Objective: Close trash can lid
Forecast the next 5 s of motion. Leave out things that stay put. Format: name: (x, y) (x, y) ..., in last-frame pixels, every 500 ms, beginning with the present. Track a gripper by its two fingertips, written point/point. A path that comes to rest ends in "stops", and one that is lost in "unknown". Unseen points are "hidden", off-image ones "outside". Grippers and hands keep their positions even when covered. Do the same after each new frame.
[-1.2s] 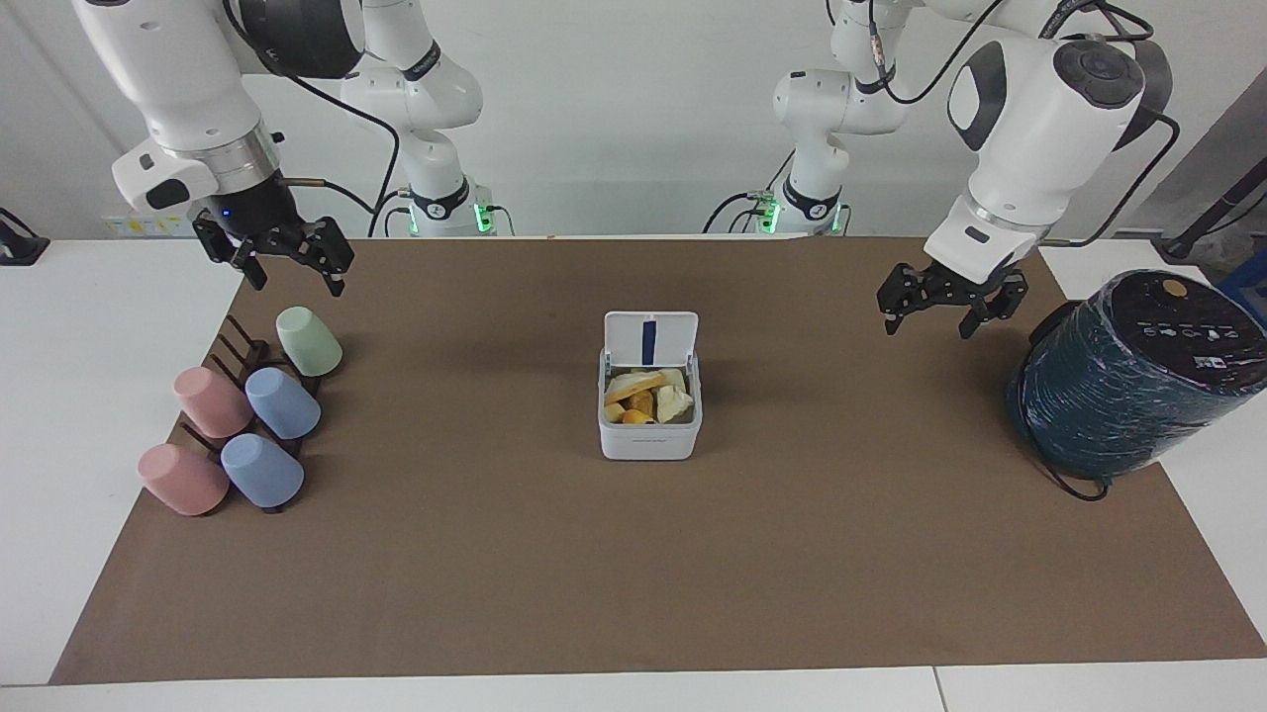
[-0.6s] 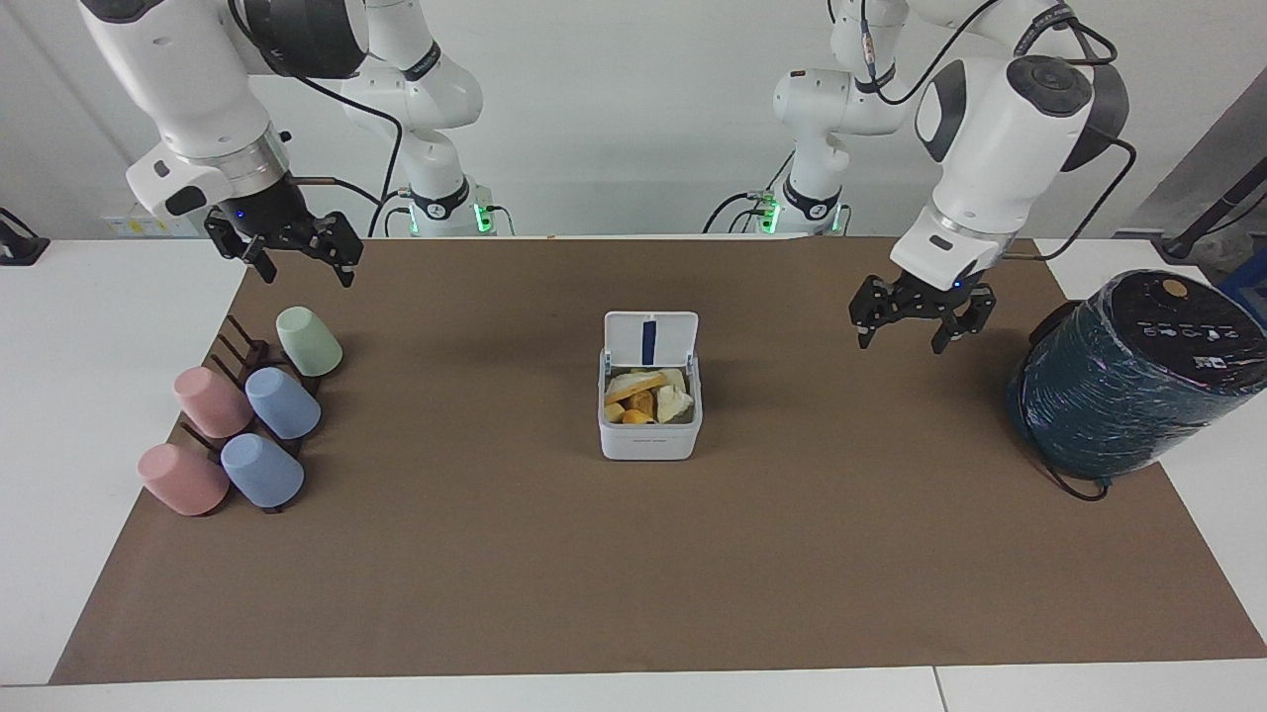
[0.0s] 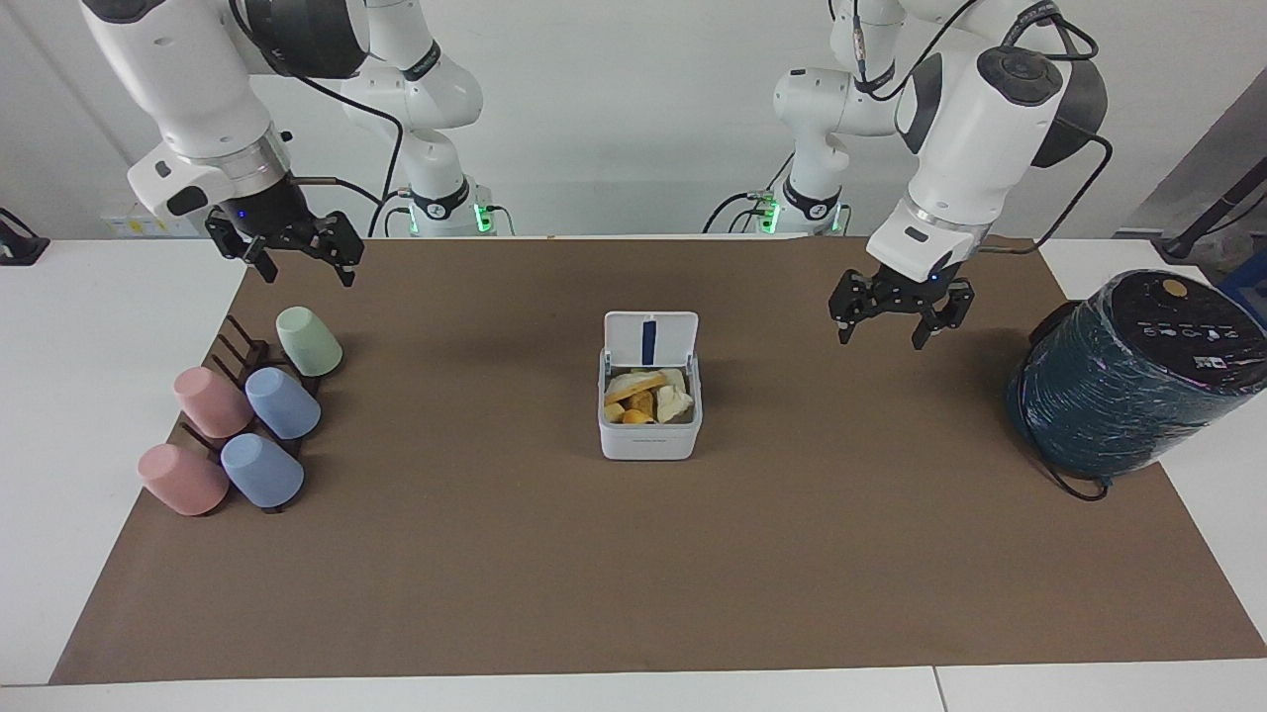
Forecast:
white trash can lid: (649, 338) (649, 338) (649, 338) (649, 338) (649, 342) (649, 361) (649, 380) stops
robot's left gripper: (851, 341)/(919, 345) (749, 320)/(815, 327) (699, 280)/(732, 285) (677, 272)/(686, 273) (639, 307)/(648, 308) (658, 368)/(667, 369) (647, 407)/(653, 408) (646, 416)/(652, 417) (659, 420)/(665, 420) (738, 404)/(743, 404) (893, 392)/(902, 393)

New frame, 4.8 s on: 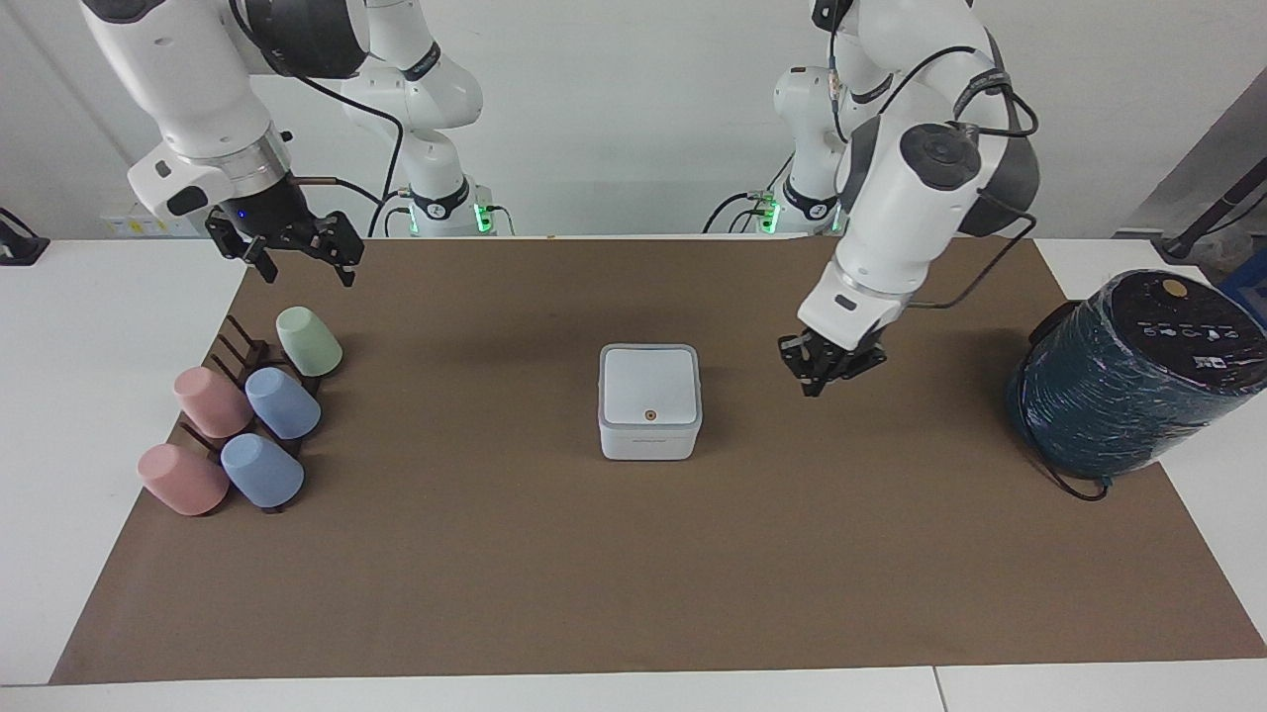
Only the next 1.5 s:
robot's left gripper: (819, 394)/(825, 394) (940, 379)/(958, 380) (920, 363)/(990, 369) (921, 363)/(992, 370)

